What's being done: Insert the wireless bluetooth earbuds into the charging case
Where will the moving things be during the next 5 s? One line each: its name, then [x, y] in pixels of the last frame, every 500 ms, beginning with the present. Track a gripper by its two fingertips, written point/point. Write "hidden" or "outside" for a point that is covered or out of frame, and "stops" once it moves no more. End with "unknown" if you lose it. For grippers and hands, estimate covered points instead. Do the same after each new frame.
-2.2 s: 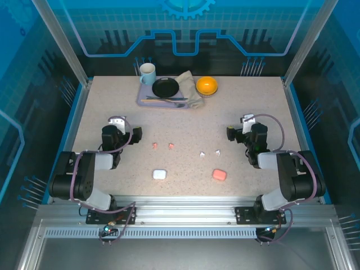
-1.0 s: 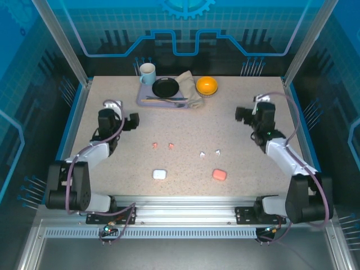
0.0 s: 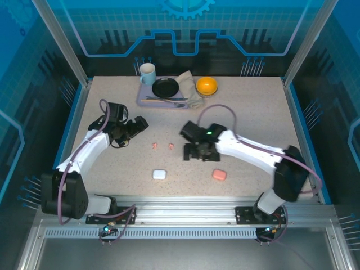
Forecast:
white charging case: [160, 174] [160, 174] [160, 174] [160, 174] [160, 174] [164, 174] [181, 142] [182, 129] [179, 122] stops
robot's left gripper: [129, 138]/[145, 126] [113, 134]/[126, 119] [110, 134]/[122, 119] [111, 134]/[123, 119] [111, 133]/[123, 118] [112, 131]/[123, 116] [128, 140]/[135, 126] [158, 139]/[166, 130] [171, 127]/[178, 122] [175, 123]/[179, 120] [176, 122]/[180, 119]
robot's right gripper: [190, 156]/[211, 157] [151, 165]/[172, 164] [151, 170]/[170, 170] [152, 173]/[170, 173] [152, 174]/[168, 174] [160, 173]/[172, 174] [177, 134]/[188, 140] [180, 119]/[189, 128] [176, 115]/[183, 125] stops

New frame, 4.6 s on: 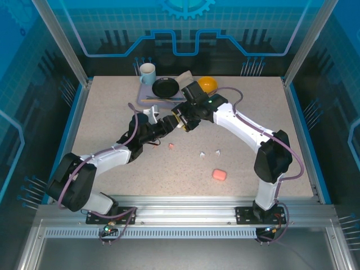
white charging case: [179, 121] [178, 120] [177, 118] [177, 115] [181, 109] [184, 113] [184, 111] [184, 110] [184, 106] [185, 105] [184, 101]
robot's left gripper: [175, 123]/[179, 120] [176, 122]/[179, 119] [177, 122]/[179, 120] [175, 113]/[176, 112] [181, 110]/[183, 109] [184, 115]/[186, 114] [183, 116]/[184, 115] [183, 111]/[184, 111] [183, 107]/[185, 107] [185, 106]/[186, 106] [182, 107]/[187, 104]
robot's right gripper: [175, 115]/[182, 126] [174, 115]/[180, 125] [172, 113]/[182, 126] [206, 99]/[218, 111] [193, 107]/[201, 108] [186, 111]/[193, 111] [190, 111]/[197, 112] [196, 112]/[203, 114] [193, 112]/[197, 113] [188, 108]/[191, 109] [189, 105]/[189, 105]

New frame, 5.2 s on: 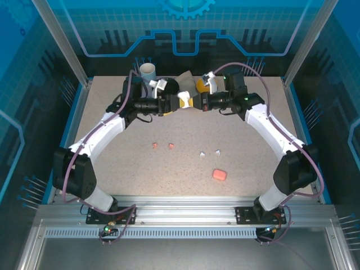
white charging case: [184, 100] [186, 111] [182, 119] [181, 124] [181, 125] [182, 124] [182, 123] [182, 123] [179, 125] [178, 126] [181, 121]
robot's left gripper: [177, 108]/[184, 105] [172, 110]/[178, 108] [175, 117]/[179, 115] [177, 125]/[180, 123] [179, 127]/[181, 125] [179, 129]/[181, 127] [180, 128]/[181, 127] [181, 128]/[182, 127] [178, 132]/[180, 134] [178, 127]/[181, 130] [182, 123]/[185, 126]
robot's right gripper: [190, 103]/[190, 103] [192, 111]/[192, 111] [188, 119]/[188, 119] [186, 124]/[186, 124] [186, 124]/[186, 124] [187, 122]/[187, 122] [187, 122]/[187, 122] [187, 117]/[193, 112] [208, 102]/[218, 101] [211, 114]/[222, 116] [209, 132]/[219, 136]

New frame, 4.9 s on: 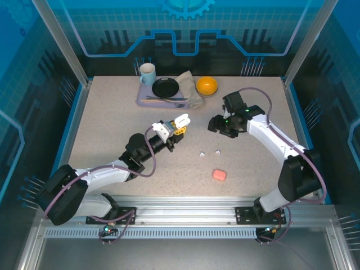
white charging case: [182, 122] [180, 115] [180, 113] [181, 113] [180, 112] [180, 112] [180, 112] [180, 110] [181, 106] [182, 103] [184, 97]
robot's left gripper: [182, 124]/[185, 127] [180, 117]/[183, 120] [181, 115]/[184, 118] [181, 115]/[184, 118] [181, 114]/[184, 118] [180, 114]/[183, 117] [180, 114]/[183, 117] [181, 112]/[184, 115] [181, 110]/[184, 113] [183, 105]/[186, 108] [186, 101]/[189, 104]
robot's right gripper: [211, 129]/[222, 133] [204, 143]/[214, 146] [199, 150]/[209, 155] [200, 152]/[208, 156] [200, 152]/[207, 156] [199, 152]/[206, 155] [200, 152]/[205, 154] [204, 149]/[208, 151] [213, 123]/[217, 125] [207, 88]/[212, 89] [191, 84]/[195, 84]

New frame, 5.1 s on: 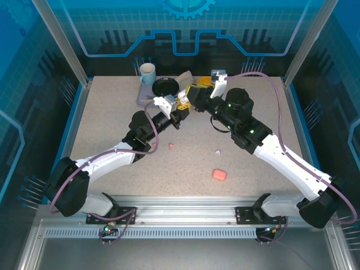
robot's right gripper: [189, 86]/[193, 86] [188, 91]/[191, 90] [187, 92]/[190, 91] [186, 91]/[189, 90] [186, 91]/[189, 91] [188, 92]/[191, 91] [189, 91]/[192, 91] [188, 92]/[191, 92] [187, 94]/[191, 93] [184, 96]/[191, 94] [181, 92]/[192, 90]

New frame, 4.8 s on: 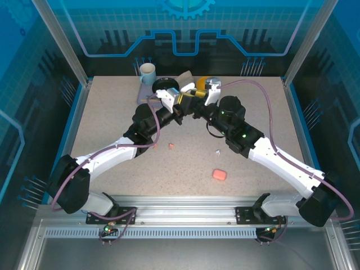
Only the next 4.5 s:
robot's right gripper: [182, 94]/[192, 92] [182, 89]/[193, 88] [188, 86]/[198, 88] [192, 90]/[200, 96] [186, 93]/[193, 100] [184, 93]/[192, 101] [184, 92]/[191, 99] [183, 92]/[190, 99] [183, 92]/[190, 99] [180, 87]/[187, 94]

